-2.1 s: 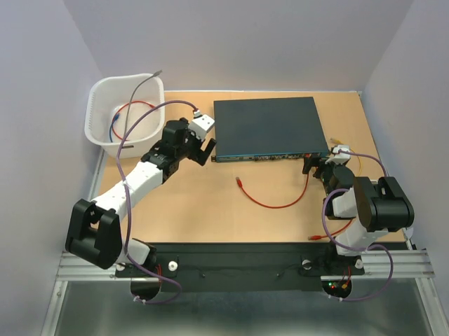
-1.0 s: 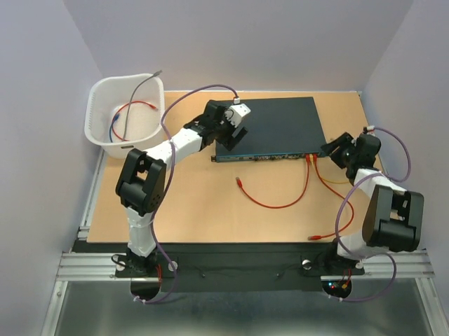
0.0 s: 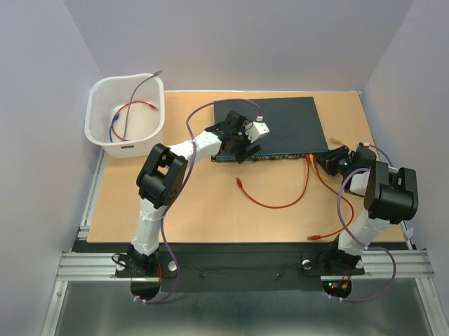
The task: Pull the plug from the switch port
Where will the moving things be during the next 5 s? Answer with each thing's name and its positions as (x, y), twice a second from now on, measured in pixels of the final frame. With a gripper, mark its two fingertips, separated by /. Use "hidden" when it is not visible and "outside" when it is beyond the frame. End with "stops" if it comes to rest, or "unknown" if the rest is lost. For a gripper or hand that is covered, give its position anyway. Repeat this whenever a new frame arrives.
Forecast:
red network cable: (335, 202) (335, 202) (335, 202) (335, 203) (332, 208) (319, 195) (299, 168) (273, 153) (265, 149) (218, 129) (151, 109)
robot's left gripper: (237, 140)/(247, 157) (237, 140)/(247, 157) (237, 140)/(247, 157) (237, 139)/(247, 157) (237, 139)/(247, 157) (245, 135)/(254, 153) (257, 111)/(267, 131) (249, 104)/(260, 115) (254, 111)/(254, 111) (219, 96)/(219, 96) (112, 65)/(112, 65)
robot's right gripper: (315, 154)/(316, 158) (314, 154)/(315, 157) (314, 153)/(315, 156) (316, 154)/(316, 154) (316, 162)/(316, 162) (329, 144)/(329, 144) (274, 105)/(274, 105) (254, 91)/(254, 91) (249, 89)/(249, 89) (256, 95)/(267, 100) (267, 118)/(285, 123)

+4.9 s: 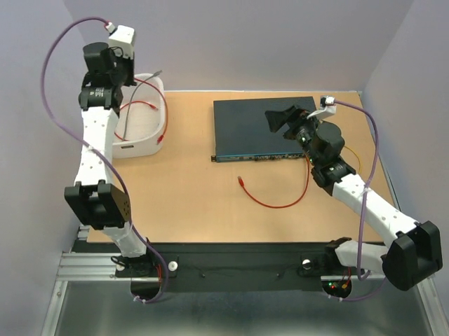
red network cable: (158, 106) (124, 121) (134, 118) (148, 113) (164, 114) stops
yellow network cable: (338, 164) (338, 164) (338, 164) (338, 164) (338, 164) (338, 164) (338, 164) (338, 166) (338, 171) (338, 175) (309, 150)
robot's left gripper: (131, 68)/(131, 68) (92, 91)/(92, 91) (120, 96)/(144, 106) (210, 100)/(226, 117) (225, 126)/(237, 143) (227, 129)/(239, 145) (228, 133)/(240, 149) (227, 133)/(239, 149) (227, 133)/(239, 149) (228, 133)/(239, 148) (238, 112)/(250, 130)
robot's right gripper: (268, 110)/(286, 114) (266, 124)/(285, 128) (302, 136)/(318, 148) (316, 152)/(324, 167) (314, 150)/(320, 163) (311, 155)/(315, 164) (312, 154)/(314, 160) (312, 152)/(313, 157) (312, 154)/(312, 154) (318, 163)/(318, 163) (308, 114)/(308, 114)

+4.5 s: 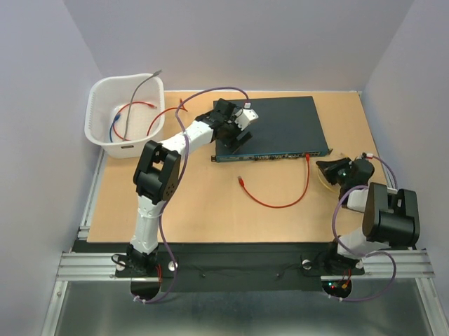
yellow network cable: (338, 175) (309, 150) (281, 124) (265, 111) (261, 112) (259, 117) hidden (136, 121) (136, 119) stops
robot's left gripper: (228, 133)/(239, 148) (238, 112)/(250, 130) (240, 95)/(254, 115) (239, 95)/(254, 113) (242, 98)/(251, 107) (215, 91)/(216, 91) (103, 69)/(104, 69) (122, 118)/(131, 119) (119, 94)/(143, 101) (217, 107)/(233, 122) (231, 135)/(244, 149)
robot's right gripper: (318, 163)/(318, 163) (308, 114)/(308, 114) (257, 78)/(257, 78) (245, 71)/(245, 71) (242, 76)/(242, 76) (244, 82)/(246, 89) (251, 91)/(260, 96) (268, 110)/(284, 119) (302, 130)/(317, 143) (307, 154)/(316, 165) (307, 155)/(309, 161)

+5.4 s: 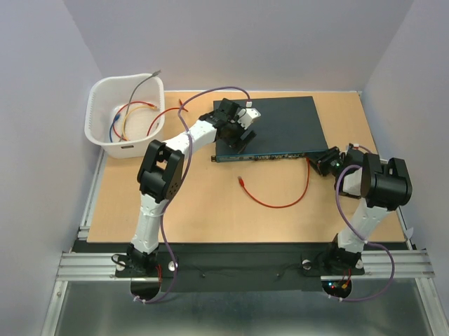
dark network switch: (270, 129) (270, 129) (272, 131) (272, 132) (272, 132) (275, 133) stops
robot's left gripper: (231, 135)/(244, 149) (231, 135)/(244, 149) (237, 137)/(249, 152) (261, 150)/(266, 170) (274, 144)/(280, 164) (278, 144)/(286, 160) (283, 146)/(291, 160) stops
robot's right gripper: (307, 153)/(308, 158) (306, 153)/(307, 155) (306, 161)/(307, 163) (307, 161)/(307, 162) (306, 161)/(306, 163) (307, 162)/(308, 164) (311, 161)/(313, 167) (313, 163)/(314, 167) (315, 163)/(314, 167) (315, 161)/(314, 166) (316, 159)/(316, 163)

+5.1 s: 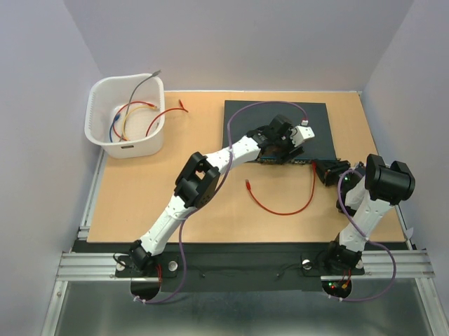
red network cable: (284, 196) (284, 196) (284, 196) (284, 195) (284, 195) (284, 195) (285, 195) (285, 204) (302, 185) (312, 151) (288, 134)
robot's left gripper: (284, 144)/(291, 159) (284, 145)/(291, 159) (284, 144)/(291, 159) (284, 143)/(291, 157) (284, 143)/(291, 157) (284, 143)/(291, 157) (282, 141)/(291, 159) (285, 140)/(294, 158) (287, 138)/(294, 157) (306, 135)/(309, 160) (292, 109)/(305, 130)
robot's right gripper: (316, 159)/(316, 163) (316, 161)/(315, 166) (317, 159)/(316, 164) (315, 158)/(314, 162) (313, 157)/(313, 161) (313, 158)/(313, 160) (313, 160)/(313, 161) (310, 172)/(310, 173) (327, 135)/(327, 136) (313, 99)/(313, 100) (295, 84)/(295, 84)

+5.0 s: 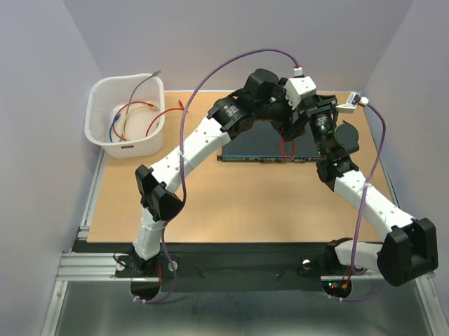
red network cable: (167, 114) (167, 114) (167, 114) (167, 114) (167, 114) (167, 114) (168, 113) hidden hidden (118, 116) (118, 116)
red network cable: (288, 134) (276, 120) hidden hidden (130, 122) (126, 119) (122, 115) stops
robot's left gripper: (293, 110)/(306, 131) (291, 117)/(291, 118) (149, 55)/(150, 56) (127, 101)/(127, 101) (126, 86)/(148, 98) (175, 103)/(186, 121) (169, 100)/(169, 100) (87, 74)/(87, 75) (115, 118)/(136, 127) (136, 87)/(159, 98) (223, 129)/(235, 145)
robot's right gripper: (295, 84)/(295, 85) (297, 82)/(297, 83) (281, 88)/(290, 97) (276, 98)/(287, 106) (275, 108)/(288, 115) (275, 116)/(289, 123) (279, 115)/(293, 122) (279, 115)/(294, 122) (278, 124)/(292, 133) (291, 155)/(301, 168) (295, 165)/(299, 172)

